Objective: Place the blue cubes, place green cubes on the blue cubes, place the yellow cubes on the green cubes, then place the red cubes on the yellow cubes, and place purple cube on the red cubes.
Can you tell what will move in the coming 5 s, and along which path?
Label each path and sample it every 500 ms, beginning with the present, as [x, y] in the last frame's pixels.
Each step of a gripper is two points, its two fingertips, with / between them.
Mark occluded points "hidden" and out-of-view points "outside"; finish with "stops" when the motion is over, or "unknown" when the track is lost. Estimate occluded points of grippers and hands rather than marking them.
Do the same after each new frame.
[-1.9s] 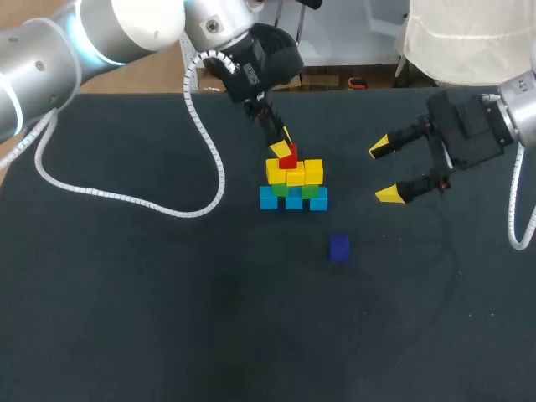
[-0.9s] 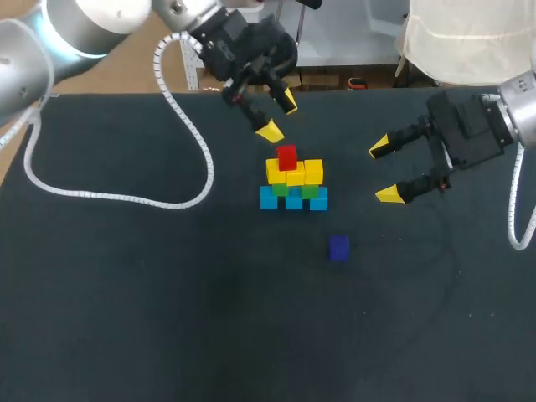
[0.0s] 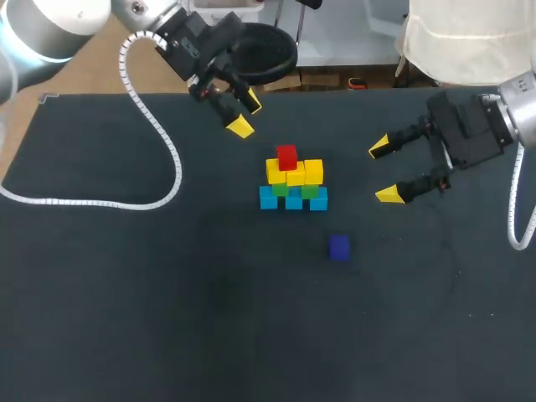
robot's left gripper: [255, 110]/[248, 132] [234, 113]/[231, 135] [221, 120]/[222, 146] stops
robot's right gripper: [379, 195]/[373, 155] [379, 195]/[373, 155] [379, 195]/[373, 155] [408, 205]/[401, 165] [479, 213]/[470, 172] [484, 207]/[475, 168] [488, 205]/[478, 163] [513, 178]/[492, 135] [484, 171]/[461, 134] [481, 168]/[456, 135] [480, 173]/[455, 144]

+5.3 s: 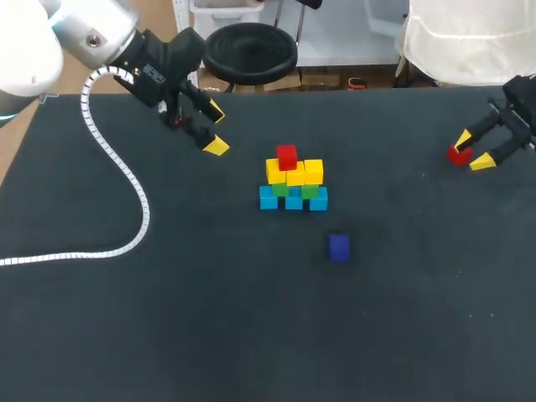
red cube: [460, 153] [460, 153] [460, 153] [460, 153] [460, 153] [458, 153] [446, 151] [415, 151] [395, 166] [383, 176] [383, 176]
robot's right gripper: [470, 166]/[457, 151] [470, 156]/[463, 146] [479, 163]/[456, 133] [474, 165]/[453, 135] [468, 168]/[449, 139] [464, 162]/[454, 147] [449, 150]/[443, 142] [411, 154]/[406, 145] [384, 174]/[379, 165] [393, 172]/[383, 149] [434, 165]/[411, 129]

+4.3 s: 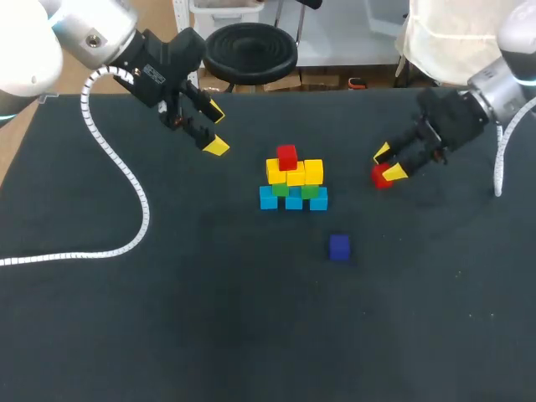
robot's right gripper: [385, 176]/[377, 162] [424, 166]/[406, 133] [433, 160]/[409, 126] [416, 157]/[389, 125] [404, 191]/[376, 161] [406, 192]/[383, 159] [398, 192]/[382, 165] [394, 189]/[379, 165] [396, 189]/[376, 157] [396, 188]/[375, 159] [392, 190]/[375, 164]

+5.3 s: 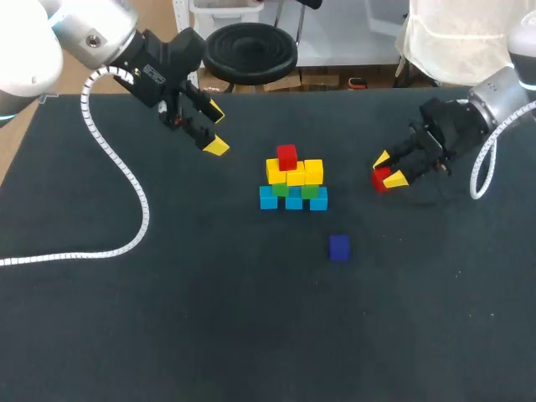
red cube: [383, 179] [372, 165] [359, 153] [358, 152] [358, 152] [355, 151] [350, 149] [343, 151] [334, 155] [328, 152] [326, 154]
robot's right gripper: [384, 183]/[376, 171] [370, 166]/[363, 156] [357, 154]/[350, 143] [357, 155]/[349, 143] [357, 155]/[349, 143] [357, 155]/[349, 143] [358, 151]/[352, 141] [338, 156]/[334, 145] [331, 155]/[329, 141] [326, 158]/[325, 143] [318, 152]/[317, 137]

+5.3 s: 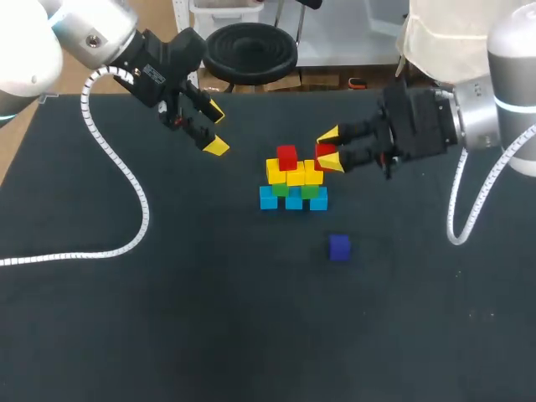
red cube: [326, 157] [320, 162] [315, 162] [312, 157] [313, 162] [312, 157] [310, 155] [307, 155] stops
robot's right gripper: [320, 160]/[320, 145] [315, 164]/[314, 150] [310, 163]/[309, 150] [306, 159]/[305, 147] [308, 163]/[308, 151] [310, 158]/[310, 146] [305, 157]/[305, 146] [301, 156]/[301, 145] stops

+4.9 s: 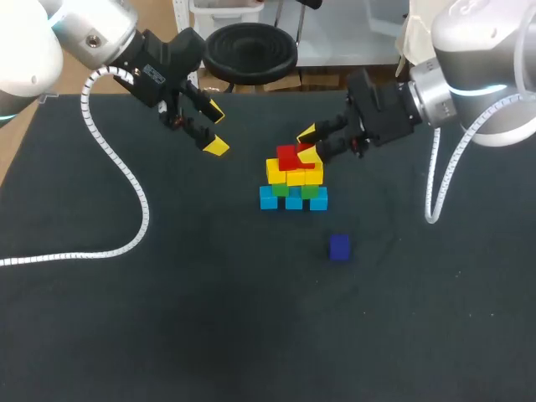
purple cube: [339, 247] [339, 247] [339, 247] [339, 247] [339, 247] [339, 247] [339, 247] [339, 247] [339, 247] [338, 241] [339, 226]
robot's right gripper: [300, 157]/[300, 143] [310, 156]/[307, 121] [324, 173]/[323, 131] [350, 212]/[343, 169] [345, 246]/[341, 210] [360, 249]/[351, 211] [359, 249]/[350, 211] [351, 257]/[339, 221] [343, 255]/[330, 221] [336, 246]/[332, 230] [344, 238]/[341, 225]

